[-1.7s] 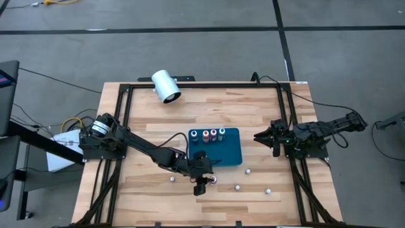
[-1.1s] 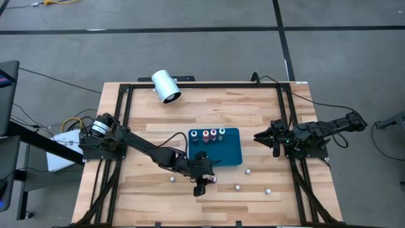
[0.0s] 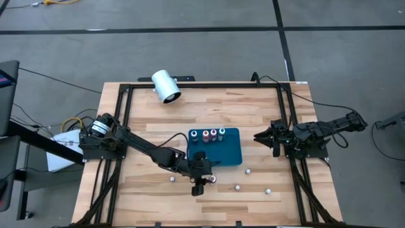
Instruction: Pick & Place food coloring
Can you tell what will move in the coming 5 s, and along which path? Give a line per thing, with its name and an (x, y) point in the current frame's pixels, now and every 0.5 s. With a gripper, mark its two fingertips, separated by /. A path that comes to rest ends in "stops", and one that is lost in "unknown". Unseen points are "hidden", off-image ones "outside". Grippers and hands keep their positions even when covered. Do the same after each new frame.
red food coloring bottle: (213, 180) (213, 180) (213, 180) (219, 174) (228, 158) (230, 146) (228, 146) (225, 147) (218, 153) hidden hidden
robot's left gripper: (213, 175)/(213, 182) (214, 177)/(214, 183) (215, 177)/(215, 181) (222, 175)/(222, 180) (233, 151)/(234, 157) (232, 141)/(233, 147) (231, 138)/(233, 143) (227, 142)/(228, 147) (219, 148)/(220, 153) (213, 150)/(214, 155) (210, 145)/(211, 150)

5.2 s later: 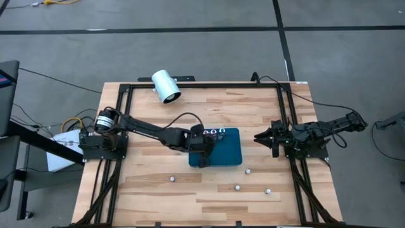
robot's left gripper: (210, 144)/(211, 149) (203, 142)/(204, 147) (196, 142)/(198, 147) (194, 142)/(195, 147) (192, 142)/(194, 147) (192, 142)/(194, 147) (193, 141)/(195, 146) (193, 142)/(195, 147) (193, 141)/(195, 148) (188, 140)/(190, 147) (174, 167)/(175, 173)

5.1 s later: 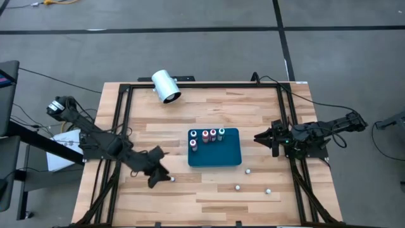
robot's left gripper: (170, 172)/(171, 178) (163, 175)/(166, 180) (169, 179)/(172, 184) (167, 176)/(169, 182) (169, 176)/(171, 182) (171, 175)/(173, 181) (173, 173)/(175, 179) (173, 173)/(175, 179) (175, 175)/(176, 178) (175, 176)/(176, 178) (187, 168)/(188, 170)

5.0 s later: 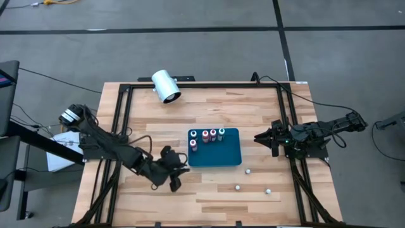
robot's left gripper: (188, 166)/(189, 169) (196, 153)/(197, 155) (200, 153)/(200, 156) (196, 155)/(197, 158) (197, 156)/(197, 158) (197, 156)/(198, 161) (201, 156)/(202, 161) (203, 154)/(204, 159) (189, 158)/(190, 163) (188, 159)/(191, 163) (186, 162)/(188, 165)
robot's right gripper: (254, 140)/(254, 137) (254, 140)/(254, 137) (254, 140)/(254, 138) (254, 140)/(254, 138) (254, 140)/(255, 138) (254, 140)/(255, 138) (254, 140)/(255, 138) (254, 142)/(255, 139) (257, 151)/(256, 149) (260, 158)/(258, 155) (262, 162)/(260, 159)

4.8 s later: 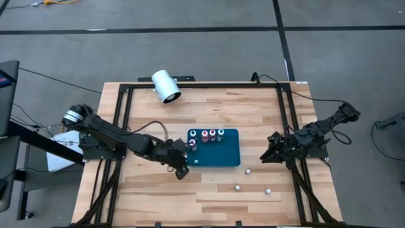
robot's left gripper: (187, 159)/(190, 164) (183, 162)/(184, 165) (178, 157)/(179, 160) (173, 154)/(175, 157) (168, 154)/(170, 157) (170, 155)/(172, 159) (174, 150)/(176, 154) (171, 142)/(173, 146) (170, 140)/(171, 144) (166, 139)/(167, 143) (163, 134)/(165, 138)
robot's right gripper: (262, 162)/(260, 159) (262, 161)/(261, 159) (264, 162)/(263, 159) (259, 173)/(259, 170) (252, 173)/(252, 169) (249, 171)/(249, 168) (249, 172)/(249, 169) (250, 172)/(250, 168) (250, 170)/(250, 167) (250, 172)/(250, 168) (249, 171)/(250, 164)

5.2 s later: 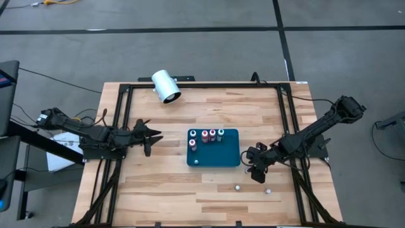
robot's left gripper: (162, 133)/(163, 136) (157, 128)/(159, 131) (156, 127)/(157, 131) (156, 128)/(157, 131) (156, 128)/(157, 131) (155, 128)/(157, 132) (156, 131)/(157, 134) (155, 131)/(157, 134) (156, 131)/(157, 135) (158, 136)/(159, 140) (158, 138)/(158, 143)
robot's right gripper: (248, 171)/(249, 164) (248, 172)/(249, 165) (246, 176)/(247, 170) (246, 174)/(247, 169) (245, 173)/(245, 171) (250, 179)/(250, 176) (233, 161)/(234, 158) (213, 149)/(213, 146) (210, 151)/(210, 148) (209, 151)/(209, 148) (204, 156)/(205, 153)

